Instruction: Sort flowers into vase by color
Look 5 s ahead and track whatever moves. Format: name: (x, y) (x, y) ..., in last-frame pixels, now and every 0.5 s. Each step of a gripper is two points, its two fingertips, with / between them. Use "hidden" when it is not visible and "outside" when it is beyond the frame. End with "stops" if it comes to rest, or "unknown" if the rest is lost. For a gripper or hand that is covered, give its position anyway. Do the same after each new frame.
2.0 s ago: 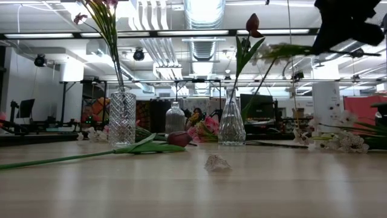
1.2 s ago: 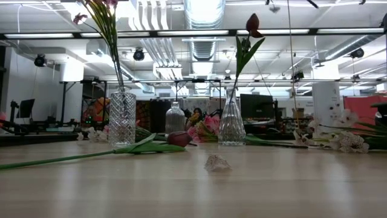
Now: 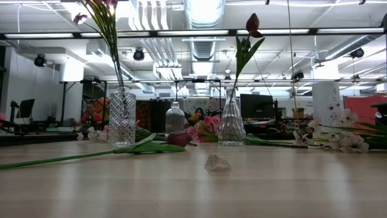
robot's left gripper: outside outside outside outside outside outside outside outside outside outside (159, 8)/(158, 8)

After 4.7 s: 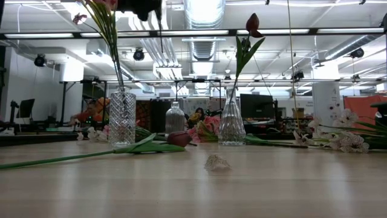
white flower bunch: (159, 7) (167, 11) (174, 15) (182, 19) (173, 18) (177, 26) (180, 31) (181, 35) (181, 36) (182, 39) (184, 45)
robot's left gripper: (159, 3)/(159, 3) (164, 13)/(164, 13) (181, 16)/(181, 16) (182, 26)/(182, 26) (170, 20)/(170, 20) (178, 33)/(178, 33) (180, 39)/(180, 39) (181, 45)/(181, 45) (181, 46)/(181, 46) (184, 49)/(184, 49) (184, 53)/(184, 53)

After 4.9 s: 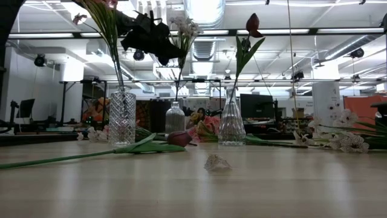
white flower bunch: (184, 44) (184, 47) (184, 47) (184, 47) (184, 47) (184, 51) (182, 67) (179, 74) (182, 79) stops
robot's left gripper: (184, 53)/(184, 53) (185, 55)/(185, 54) (184, 56)/(184, 55) (184, 56)/(184, 55) (184, 56)/(184, 55) (184, 57)/(184, 54) (182, 54)/(181, 47) (175, 54)/(174, 44) (165, 54)/(167, 44) (157, 13)/(157, 1) outside
robot's right gripper: outside outside outside outside outside outside outside outside outside outside (283, 23)/(287, 29)

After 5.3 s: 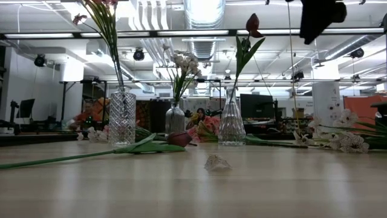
dark red tulip: (130, 149) (130, 149) (130, 149) (130, 149) (130, 149) (130, 149) (130, 149) (130, 149) (130, 149) (130, 149) (148, 151)
robot's left gripper: outside outside outside outside outside outside outside (72, 116)/(69, 110) (83, 144)/(82, 147) (87, 160)/(86, 163) (85, 162)/(85, 163)
robot's right gripper: (305, 38)/(308, 44) (308, 45)/(311, 49) (306, 43)/(308, 48) (304, 43)/(306, 48) (304, 44)/(306, 48) (306, 43)/(307, 47) (302, 41)/(303, 45) (297, 42)/(299, 45) (290, 40)/(292, 43) (289, 39)/(291, 43) (294, 35)/(295, 40)

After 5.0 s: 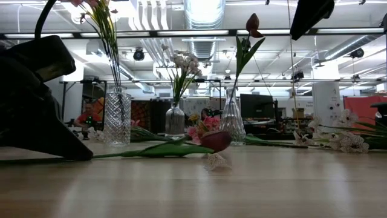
dark red tulip: (148, 151) (157, 89) hidden hidden hidden (151, 10) (155, 10) (195, 8) (224, 7) (229, 9) (223, 15)
robot's left gripper: (85, 162)/(85, 163) (96, 110)/(96, 110) outside outside outside outside outside outside (202, 7)/outside (195, 24)/(194, 12) (194, 29)/(193, 19)
robot's right gripper: (294, 35)/(295, 40) (322, 21)/(318, 31) (305, 12)/(297, 21) outside outside outside outside outside outside outside (216, 12)/(216, 13)

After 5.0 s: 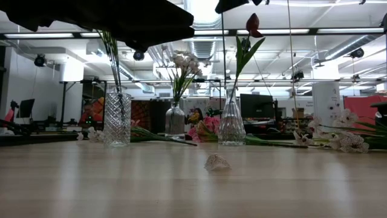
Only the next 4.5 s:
dark red tulip: (223, 15) (226, 19) (225, 22) (224, 32) (222, 50) (218, 58) stops
robot's left gripper: (194, 29)/(193, 19) (194, 32)/(193, 22) (193, 33)/(193, 23) (193, 32)/(193, 22) (194, 32)/(193, 22) (194, 32)/(193, 22) (208, 5)/outside outside outside outside
robot's right gripper: (216, 12)/(216, 13) (219, 17)/(220, 17) (218, 22)/(218, 22) (217, 22)/(219, 22) (217, 19)/(222, 21) (216, 4)/(221, 7) outside outside outside outside

